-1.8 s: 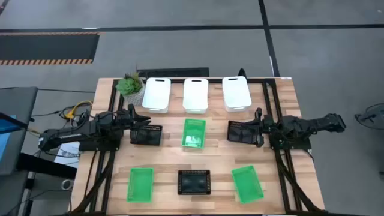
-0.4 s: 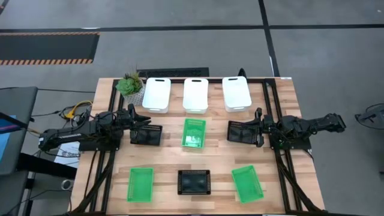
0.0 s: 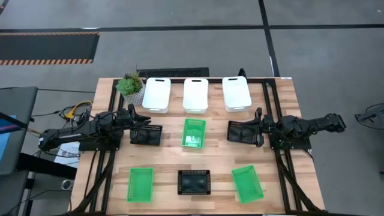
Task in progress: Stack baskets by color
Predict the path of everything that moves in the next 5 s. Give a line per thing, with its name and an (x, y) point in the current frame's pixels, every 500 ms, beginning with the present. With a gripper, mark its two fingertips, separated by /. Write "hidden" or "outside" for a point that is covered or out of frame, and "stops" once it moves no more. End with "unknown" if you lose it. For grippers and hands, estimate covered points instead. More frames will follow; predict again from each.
green plastic basket: (247, 184) (247, 184) (247, 184) (247, 184) (247, 184) (247, 184) (247, 184) (242, 185) (232, 169) (202, 125) (196, 132)
robot's left gripper: (151, 119)/(151, 121) (151, 118)/(151, 120) (147, 112)/(147, 116) (139, 101)/(139, 109) (148, 105)/(149, 113) (146, 105)/(148, 112) (146, 103)/(148, 110) (146, 102)/(148, 108) (146, 100)/(149, 107) (141, 97)/(145, 103) (139, 99)/(144, 105)
robot's right gripper: (240, 124)/(240, 123) (240, 123)/(240, 123) (243, 120)/(243, 118) (250, 111)/(249, 105) (252, 156)/(256, 153) (260, 182)/(269, 178) (252, 179)/(261, 176) (249, 177)/(249, 177) (237, 158)/(237, 158) (209, 116)/(210, 116) (200, 129)/(201, 129)

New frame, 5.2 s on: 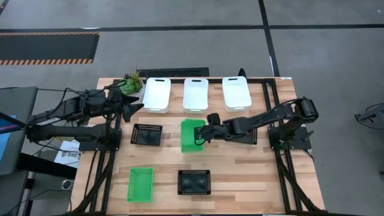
green plastic basket: (193, 136) (198, 134) (199, 134) (199, 134) (200, 134) (200, 135) stops
robot's right gripper: (200, 130)/(200, 130) (206, 128)/(208, 128) (203, 127)/(209, 127) (203, 125)/(210, 124) (206, 122)/(208, 121) (204, 123)/(205, 123) (203, 125)/(206, 124) (202, 123)/(206, 121) (198, 117)/(201, 114) (196, 119)/(197, 118) (191, 121)/(193, 120)

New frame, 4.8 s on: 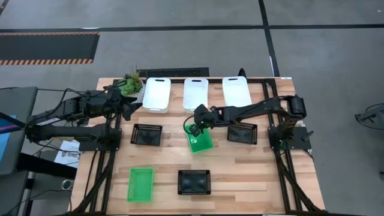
green plastic basket: (140, 184) (140, 184) (140, 184) (140, 184) (140, 184) (143, 184) (145, 183) (139, 177) (153, 170) (175, 164) (194, 147)
robot's left gripper: (137, 99)/(142, 104) (140, 104)/(143, 110) stops
robot's right gripper: (195, 122)/(196, 121) (177, 134)/(179, 131) (154, 161)/(156, 153) (146, 169)/(148, 162) (148, 171)/(150, 163) (151, 171)/(153, 163) (151, 169)/(153, 162) (151, 165)/(152, 164) (156, 159)/(156, 159) (188, 150)/(188, 150) (217, 131)/(217, 131)

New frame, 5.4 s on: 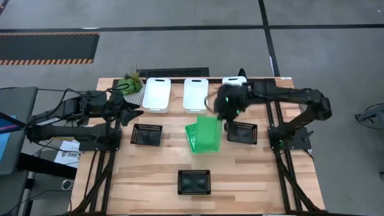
black plastic basket: (194, 182) (194, 182) (194, 182) (194, 182) (194, 182) (194, 182) (194, 182) (196, 183) (198, 184) (202, 182) (210, 184)
robot's right gripper: (218, 120)/(218, 120) (208, 116)/(208, 116) (208, 123)/(207, 122) (207, 127)/(206, 123) (205, 122)/(205, 116) (229, 123)/(231, 118) (219, 161)/(221, 156) (210, 177)/(212, 172) (207, 176)/(211, 170) (210, 172)/(214, 168) (213, 170)/(213, 170)

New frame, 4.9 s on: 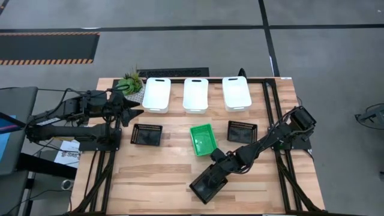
black plastic basket: (208, 184) (217, 181) (245, 143) (250, 136) (247, 134) (244, 133) (240, 133) (234, 136) (226, 138) stops
black plastic basket: (242, 133) (242, 133) (242, 133) (242, 133) (242, 132) (242, 132) (239, 133) (233, 136) (226, 138) stops
robot's left gripper: (140, 104)/(144, 111) (140, 105)/(144, 111) (140, 104)/(144, 111) (140, 103)/(144, 110) (140, 103)/(143, 109) (140, 103)/(144, 110) (140, 105)/(143, 111) (140, 105)/(143, 112) (140, 106)/(143, 112) (138, 110)/(142, 116) (135, 113)/(140, 119)
robot's right gripper: (212, 170)/(213, 169) (222, 166)/(223, 165) (257, 131)/(257, 131) (263, 127)/(264, 127) (262, 124)/(264, 124) (261, 123)/(262, 123) (257, 125)/(259, 126) (247, 131)/(251, 131) (234, 131)/(240, 130) (230, 126)/(236, 125) (201, 129)/(206, 125)

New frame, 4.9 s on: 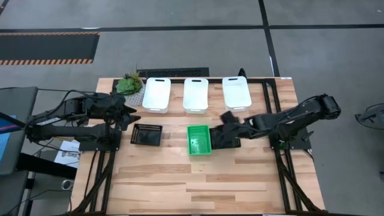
black plastic basket: (146, 135) (146, 135) (148, 136) (150, 136) (152, 138) (156, 139) (157, 140) (160, 139) (163, 131) (170, 117) (211, 115)
robot's left gripper: (137, 112)/(141, 118) (128, 116)/(134, 120) (130, 120)/(138, 123) (134, 125)/(142, 128) (147, 126)/(153, 129) (158, 125)/(163, 129) (142, 126)/(149, 131) (140, 129)/(147, 134) (142, 127)/(150, 133) (141, 117)/(148, 123) (139, 116)/(147, 121)
robot's right gripper: (210, 130)/(215, 127) (177, 131)/(181, 126) (169, 133)/(173, 128) (172, 135)/(176, 130) (173, 135)/(176, 130) (174, 136)/(178, 131) (168, 137)/(171, 131) (167, 134)/(170, 129) (173, 133)/(173, 133) (178, 111)/(178, 111) (228, 111)/(228, 111)

